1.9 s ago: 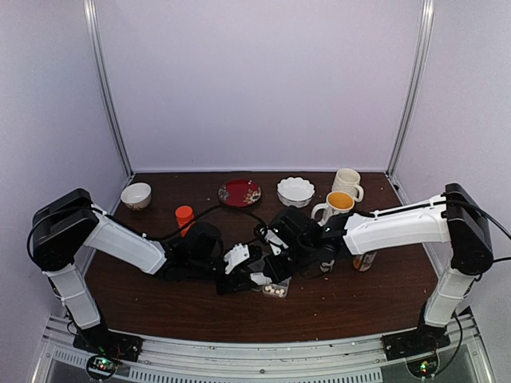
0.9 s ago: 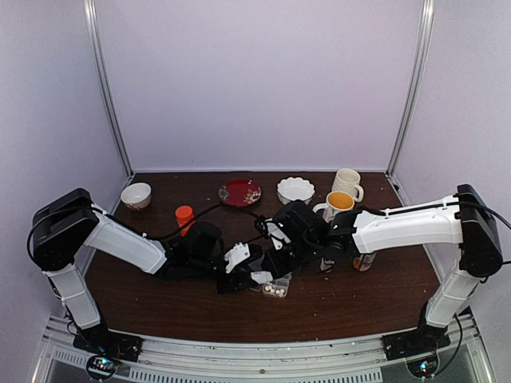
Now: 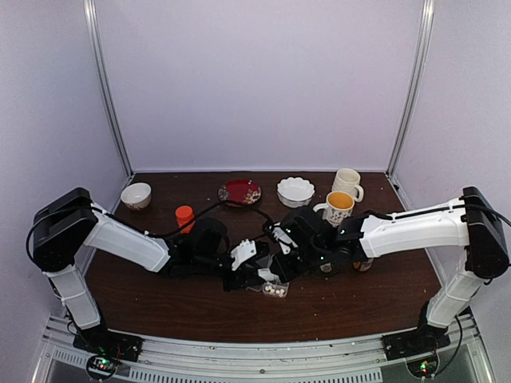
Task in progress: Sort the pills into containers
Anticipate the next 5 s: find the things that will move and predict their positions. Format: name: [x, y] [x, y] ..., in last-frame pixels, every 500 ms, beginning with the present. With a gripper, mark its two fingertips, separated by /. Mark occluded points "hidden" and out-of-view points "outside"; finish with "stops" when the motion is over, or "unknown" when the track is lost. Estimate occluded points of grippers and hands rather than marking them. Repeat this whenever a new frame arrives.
white pill bottle: [268, 274] [271, 275] [272, 275] [273, 276] [272, 275] [268, 271] [250, 242] [200, 184] [191, 184] [187, 185] [191, 188]
robot's left gripper: [261, 272]/[263, 281] [265, 271]/[267, 280] [265, 273]/[266, 282] [265, 274]/[267, 283] [265, 274]/[267, 283] [262, 271]/[264, 280] [249, 248]/[252, 259] [186, 179]/[192, 192] [181, 185]/[187, 197] [182, 186]/[187, 198] [185, 189]/[191, 201]
robot's right gripper: [272, 270]/[272, 270] [274, 270]/[274, 270] [276, 269]/[276, 269] [277, 268]/[277, 268] [280, 263]/[280, 263] [297, 250]/[303, 248] [297, 241]/[307, 235] [297, 249]/[309, 242] [296, 252]/[307, 246] [297, 255]/[306, 249] [298, 254]/[306, 250]

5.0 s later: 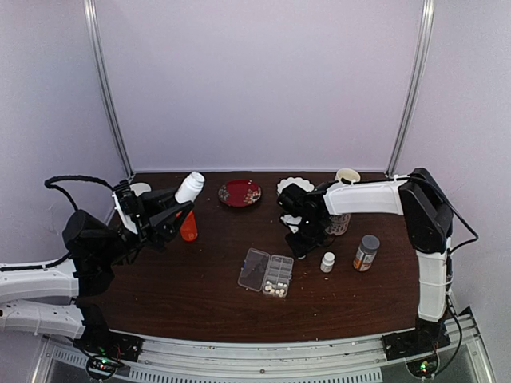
white pill bottle: [190, 188] [205, 189] [226, 190] [236, 197] [239, 203] [238, 206] [242, 205] [243, 203] [240, 201] [239, 200] [245, 200]
white bottle cap: [300, 253] [300, 239] [295, 189] [270, 185] [256, 194] [253, 199] [257, 198] [259, 197] [256, 197] [255, 197] [260, 198]
robot's left gripper: [185, 189]/[190, 201] [200, 190]/[205, 201] [222, 191]/[223, 203] [233, 198]/[233, 209] [234, 205]/[234, 217] [234, 208]/[233, 220] [235, 206]/[232, 216] [242, 209]/[237, 215] [236, 208]/[232, 216] [234, 192]/[233, 207] [245, 198]/[243, 211]
robot's right gripper: [298, 254]/[306, 250] [298, 239]/[305, 235] [296, 192]/[299, 185] [272, 187]/[273, 177] [254, 203]/[256, 192] [254, 204]/[255, 193] [255, 207]/[254, 193] [263, 212]/[260, 197] [258, 213]/[255, 197] [255, 202]/[257, 192] [263, 207]/[265, 194]

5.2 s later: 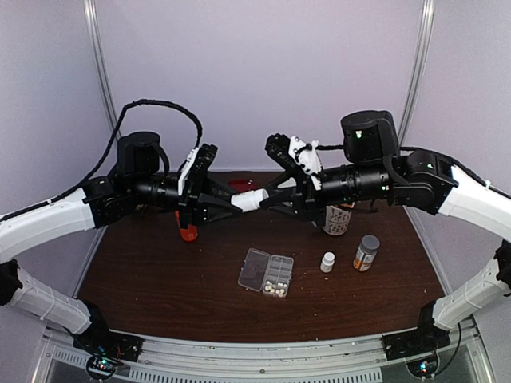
white pill bottle: [248, 200] [244, 194] [244, 190] [249, 200] [249, 216] [249, 227] [248, 230] [248, 229] [248, 229] [248, 225] [250, 222]
white bottle cap: [263, 198] [257, 192] [257, 190] [261, 198] [262, 212] [262, 223] [262, 226] [261, 226] [260, 226] [260, 224] [262, 222]
robot's left gripper: [244, 199]/[242, 211] [237, 187]/[238, 202] [240, 184]/[241, 199] [243, 197]/[245, 211] [244, 220]/[242, 232] [244, 228]/[241, 239] [245, 230]/[242, 240] [245, 231]/[241, 241] [245, 232]/[241, 242] [243, 230]/[241, 240] [243, 214]/[242, 226]
robot's right gripper: [260, 206]/[263, 193] [251, 192]/[257, 189] [246, 187]/[257, 195] [277, 202]/[290, 191] [291, 239]/[286, 203] [272, 248]/[264, 216] [267, 235]/[261, 209] [264, 235]/[259, 216] [262, 235]/[258, 220] [258, 234]/[257, 219] [258, 227]/[263, 218]

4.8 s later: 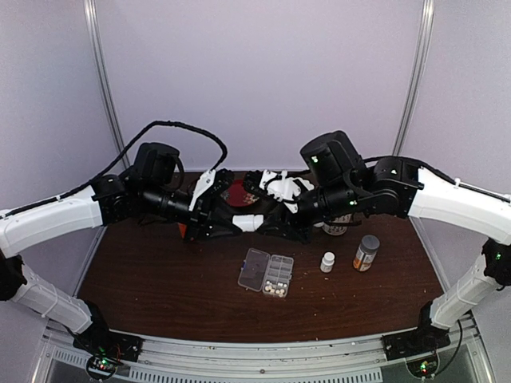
white pill bottle: [248, 223] [252, 221] [254, 218] [254, 210] [253, 202] [252, 199] [272, 205] [286, 215] [294, 226] stops
white bottle cap: [259, 223] [264, 221] [266, 218] [267, 209] [266, 199] [264, 195] hidden hidden hidden [294, 219] [294, 219]
robot's left gripper: [242, 220]/[241, 231] [244, 215]/[243, 228] [250, 213]/[249, 226] [247, 203]/[248, 216] [247, 201]/[248, 214] [246, 191]/[249, 218] [228, 184]/[242, 220] [213, 181]/[234, 210] [209, 183]/[233, 206] [211, 187]/[234, 209] [256, 202]/[277, 222]
robot's right gripper: [258, 230]/[261, 218] [260, 229]/[264, 220] [259, 220]/[266, 198] [270, 201]/[281, 199] [262, 202]/[271, 203] [260, 197]/[266, 197] [278, 200]/[285, 195] [292, 211]/[298, 206] [293, 224]/[302, 214] [297, 202]/[318, 185] [334, 196]/[365, 185]

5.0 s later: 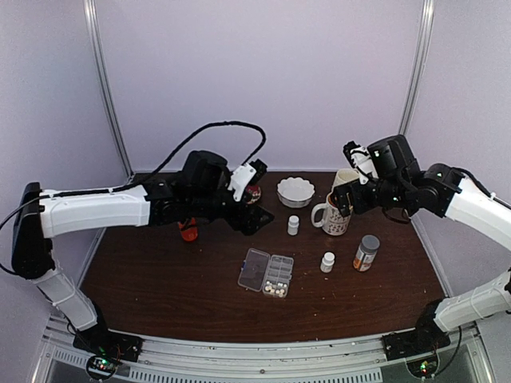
robot's left gripper: [252, 199]/[273, 219] [299, 232]/[318, 248] [321, 246]/[334, 258] [324, 247]/[336, 260] [328, 252]/[338, 264] [328, 254]/[336, 264] [326, 252]/[336, 265] [327, 254]/[335, 263] [327, 254]/[336, 264] [328, 255]/[335, 263] [326, 252]/[331, 259]
robot's right gripper: [332, 198]/[363, 185] [376, 184]/[410, 181] [402, 172]/[435, 175] [408, 171]/[440, 175] [407, 171]/[439, 175] [406, 174]/[438, 177] [405, 175]/[438, 178] [405, 175]/[438, 178] [405, 174]/[438, 178] [403, 175]/[435, 178] [388, 182]/[419, 181]

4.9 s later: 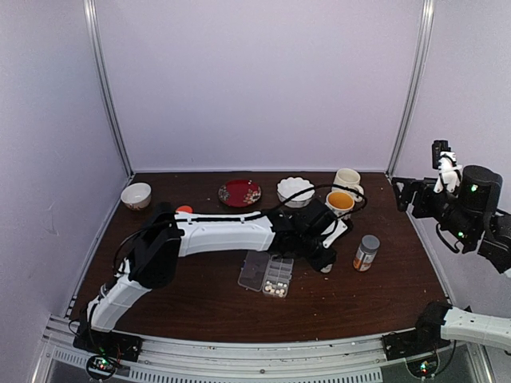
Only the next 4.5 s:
white labeled pill bottle: [327, 263] [311, 224] [285, 182] [268, 151] [269, 143] [269, 148] [267, 149] [267, 156] [272, 161] [275, 164]
robot's left gripper: [327, 254]/[333, 261] [308, 210]/[315, 216] [262, 166]/[269, 168] [264, 135]/[267, 135] [262, 129]/[262, 128] [262, 136]/[262, 136] [260, 137]/[260, 136] [259, 144]/[260, 141] [242, 147]/[252, 131] [211, 124]/[204, 177]
robot's right gripper: [392, 180]/[424, 180] [373, 180]/[398, 174] [331, 184]/[348, 176] [294, 166]/[302, 163] [282, 154]/[281, 151] [268, 154]/[268, 152] [266, 157]/[266, 155] [263, 166]/[270, 156] [262, 180]/[271, 167] [281, 185]/[283, 174]

